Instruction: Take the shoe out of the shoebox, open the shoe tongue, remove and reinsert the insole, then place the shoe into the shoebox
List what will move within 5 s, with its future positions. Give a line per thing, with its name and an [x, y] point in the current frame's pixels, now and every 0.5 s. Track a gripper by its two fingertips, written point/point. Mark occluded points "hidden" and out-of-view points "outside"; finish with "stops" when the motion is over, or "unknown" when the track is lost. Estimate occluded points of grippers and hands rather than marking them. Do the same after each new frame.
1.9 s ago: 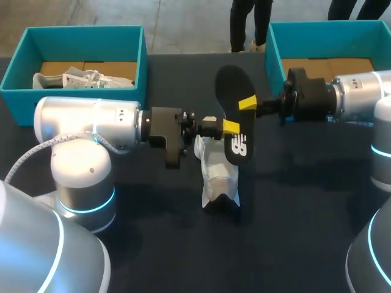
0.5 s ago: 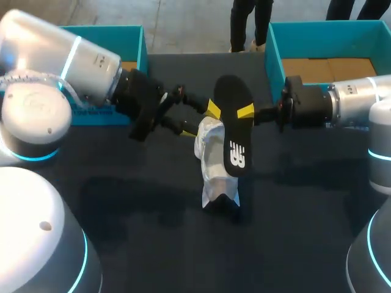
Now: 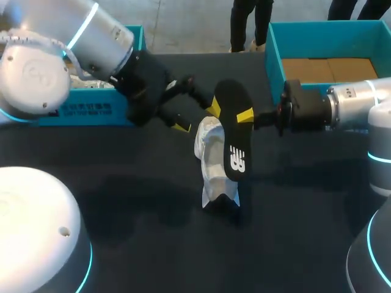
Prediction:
black insole with white logo: [235, 129] [235, 132] [232, 134] [229, 135] [228, 136] [228, 136] [228, 136] [230, 136] stops
robot's left gripper: [217, 114]/[191, 127] [217, 107]/[184, 120] [218, 103]/[180, 115] [225, 100]/[186, 108] [231, 99]/[191, 104] [236, 97]/[197, 103] [237, 98]/[197, 103] [238, 98]/[199, 103] [238, 98]/[198, 102] [241, 95]/[203, 102] [232, 99]/[196, 111]
robot's right gripper: [237, 120]/[237, 121] [237, 123]/[238, 124] [235, 125]/[235, 126] [231, 126]/[231, 127] [230, 127]/[230, 128] [230, 127]/[230, 128] [231, 126]/[231, 127] [232, 126]/[232, 127] [232, 126]/[232, 127] stops

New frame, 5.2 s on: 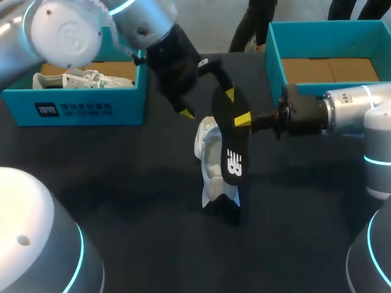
black insole with white logo: [232, 134] [236, 133] [238, 133] [239, 132] [235, 132] [229, 131] [226, 133] [223, 133] [220, 133] stops
robot's left gripper: [230, 99]/[196, 114] [223, 102]/[194, 123] [219, 103]/[196, 125] [217, 105]/[201, 129] [217, 103]/[208, 127] [220, 102]/[214, 127] [221, 101]/[217, 124] [223, 106]/[220, 121] [224, 107]/[222, 118] [223, 111]/[222, 118] [222, 112]/[221, 118]
robot's right gripper: [235, 124]/[235, 125] [239, 124]/[239, 125] [242, 124]/[242, 125] [241, 123]/[241, 124] [238, 123]/[238, 124] [230, 121]/[230, 122] [228, 123]/[228, 124] [225, 123]/[225, 124] [222, 123]/[222, 124] stops

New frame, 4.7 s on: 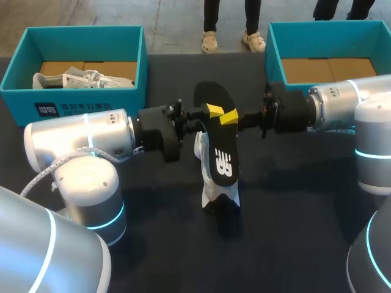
black insole with white logo: [218, 132] [218, 132] [219, 134] [218, 135] [217, 138] [217, 138] [217, 141] [215, 143] [206, 141] [200, 146] [198, 148]
robot's left gripper: [223, 112]/[222, 118] [221, 112]/[221, 118] [221, 115]/[221, 116] [220, 117]/[219, 119] [219, 119]/[218, 121] [219, 119]/[218, 121] [219, 119]/[219, 121] [220, 125]/[220, 127] [213, 132]/[213, 134] [208, 139]/[208, 142] [207, 141]/[207, 143]
robot's right gripper: [220, 122]/[220, 123] [220, 122]/[220, 123] [221, 122]/[221, 124] [231, 115]/[232, 133] [244, 116]/[246, 141] [245, 117]/[247, 141] [245, 117]/[247, 141] [250, 122]/[255, 147] [258, 136]/[266, 157] [261, 144]/[269, 163] [260, 143]/[269, 163]

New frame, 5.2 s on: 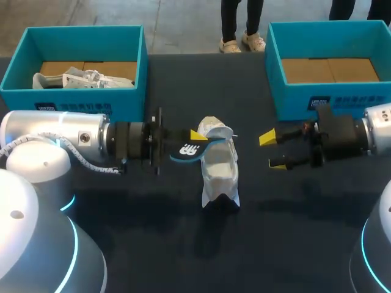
black insole with white logo: [198, 148] [198, 148] [199, 142] [208, 143] [215, 140] [213, 143] [213, 146] [214, 150] [218, 155] [220, 158] [219, 160]
robot's left gripper: [207, 141]/[207, 143] [207, 141]/[207, 143] [207, 139]/[207, 141] [214, 141]/[214, 144] [219, 141]/[219, 144] [219, 144]/[219, 146] [216, 148]/[216, 150] [217, 152]/[217, 155] [221, 157]/[221, 159] [222, 159]/[222, 161] [222, 160]/[222, 163]
robot's right gripper: [260, 143]/[269, 163] [260, 144]/[269, 163] [260, 155]/[271, 168] [243, 162]/[260, 169] [237, 168]/[256, 174] [239, 170]/[258, 175] [239, 179]/[258, 182] [239, 187]/[258, 188] [238, 192]/[256, 190] [240, 194]/[258, 191] [241, 194]/[259, 190]

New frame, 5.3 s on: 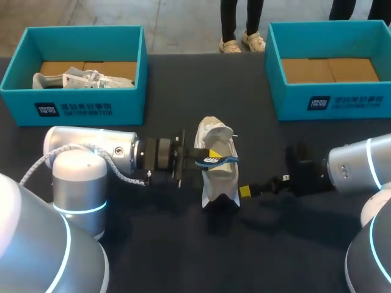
black insole with white logo: [218, 161] [219, 163] [220, 165] [220, 166] [220, 167] [219, 168] [219, 173] [219, 172] [219, 168] stops
robot's left gripper: [223, 160]/[223, 162] [224, 161]/[224, 164] [224, 163]/[224, 165] [224, 164]/[224, 166] stops
robot's right gripper: [242, 193]/[260, 189] [245, 188]/[262, 184] [243, 185]/[259, 179] [241, 183]/[257, 177] [241, 185]/[259, 178] [238, 185]/[257, 177] [239, 187]/[258, 179] [243, 191]/[262, 183] stops

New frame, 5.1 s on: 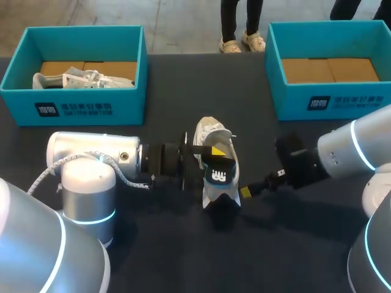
black insole with white logo: [219, 167] [218, 165] [216, 162] [217, 164] [218, 165] [217, 162] [216, 159] stops
robot's left gripper: [225, 157]/[224, 169] [221, 164]/[221, 166] [219, 164]/[219, 166] [224, 163]/[223, 165] [225, 158]/[223, 171] [221, 166]/[221, 168] [220, 163]/[220, 165] [223, 156]/[222, 167] [219, 163]/[219, 166] [221, 166]/[220, 168] [221, 166]/[221, 168]

